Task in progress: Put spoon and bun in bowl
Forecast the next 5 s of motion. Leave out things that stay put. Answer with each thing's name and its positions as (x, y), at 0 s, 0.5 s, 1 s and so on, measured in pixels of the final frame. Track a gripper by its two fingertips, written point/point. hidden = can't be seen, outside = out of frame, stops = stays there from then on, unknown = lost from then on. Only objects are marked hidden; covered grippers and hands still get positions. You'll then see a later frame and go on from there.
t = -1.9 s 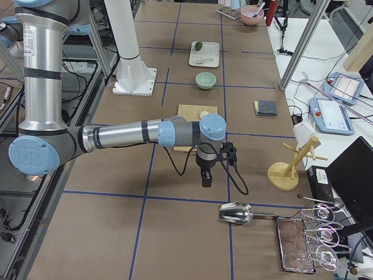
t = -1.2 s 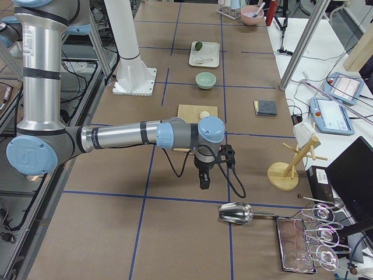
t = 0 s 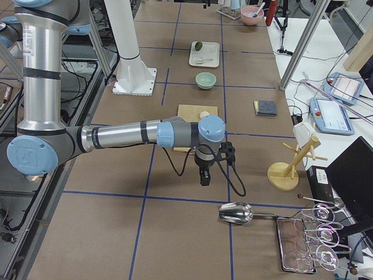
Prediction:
white spoon: (203, 60) (203, 60) (203, 60) (203, 60) (203, 60) (203, 60) (203, 60) (204, 62) (207, 68) (211, 75) (211, 78)
robot's left gripper: (206, 13)/(204, 15) (203, 35)/(205, 37) (202, 51)/(206, 56) (205, 53)/(208, 59) (205, 56)/(208, 61) (204, 58)/(206, 63) (205, 61)/(205, 63) (207, 63)/(207, 65) (211, 70)/(211, 71) (213, 76)/(212, 78) (212, 74)/(211, 77)
robot's right gripper: (200, 163)/(204, 182) (201, 162)/(205, 181) (200, 162)/(204, 181) (200, 162)/(204, 181) (199, 161)/(203, 180) (199, 162)/(203, 180) (199, 162)/(203, 181) (200, 161)/(204, 180) (200, 160)/(205, 179) (200, 155)/(204, 173) (202, 147)/(206, 164)

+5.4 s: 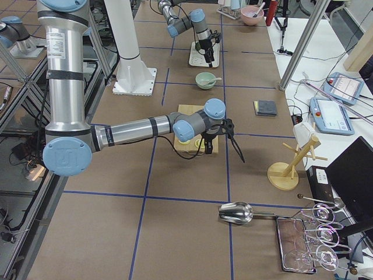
round white bun: hidden hidden hidden (205, 116) (205, 112) (206, 93) (206, 80) (204, 81) stops
robot's left gripper: (213, 62)/(211, 68) (214, 46)/(212, 51) (214, 43)/(212, 48) (214, 43)/(212, 48) (213, 43)/(212, 48) (213, 42)/(211, 47) (213, 41)/(211, 46) (213, 41)/(211, 46) (214, 38)/(212, 44) (221, 25)/(218, 31) (226, 4)/(221, 11)
robot's right gripper: (205, 135)/(207, 151) (208, 112)/(207, 126) (206, 107)/(205, 119) (203, 111)/(202, 121) (203, 113)/(203, 115) (207, 93)/(206, 95) (204, 77)/(204, 78) (204, 74)/(204, 76) (207, 74)/(206, 83) (215, 89)/(214, 101) (218, 120)/(219, 136)

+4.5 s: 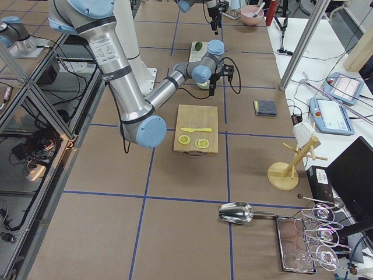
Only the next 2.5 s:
robot's left gripper: (222, 24)/(218, 31) (226, 3)/(221, 10) outside outside outside outside
robot's right gripper: (215, 90)/(214, 103) (218, 122)/(219, 138) (209, 151)/(212, 170) (198, 162)/(201, 182) stops

